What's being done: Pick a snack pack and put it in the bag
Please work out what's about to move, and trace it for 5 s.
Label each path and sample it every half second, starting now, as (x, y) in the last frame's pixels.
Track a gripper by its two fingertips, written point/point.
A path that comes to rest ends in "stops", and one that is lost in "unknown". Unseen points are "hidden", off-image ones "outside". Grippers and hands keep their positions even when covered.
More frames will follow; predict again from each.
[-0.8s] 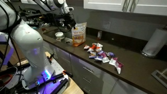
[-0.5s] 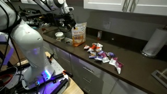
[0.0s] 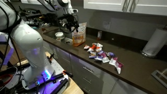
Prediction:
robot gripper: (71, 32)/(78, 32) (75, 37)/(81, 36) (80, 41)/(85, 40) (84, 45)/(88, 44) (85, 49)/(88, 48) (87, 49)/(89, 48) (89, 47)/(90, 46) (88, 42)/(89, 42) (86, 38)/(89, 37) (85, 41)/(88, 40) (83, 45)/(88, 45)

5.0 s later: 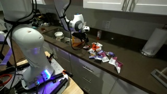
small orange and white snack pack: (86, 47) (86, 47) (86, 47) (87, 46) (89, 36) (84, 25) (78, 20) (76, 20) (76, 22) (78, 24) hidden
robot gripper: (83, 45)/(88, 45) (85, 46)/(88, 46) (86, 47)/(88, 47) (87, 45)/(88, 44) (87, 34)/(88, 33) (83, 22)/(84, 22) (77, 17)/(78, 17) (76, 18)/(77, 18) (77, 20)/(78, 20) (78, 22)/(80, 22) (77, 20)/(82, 21)

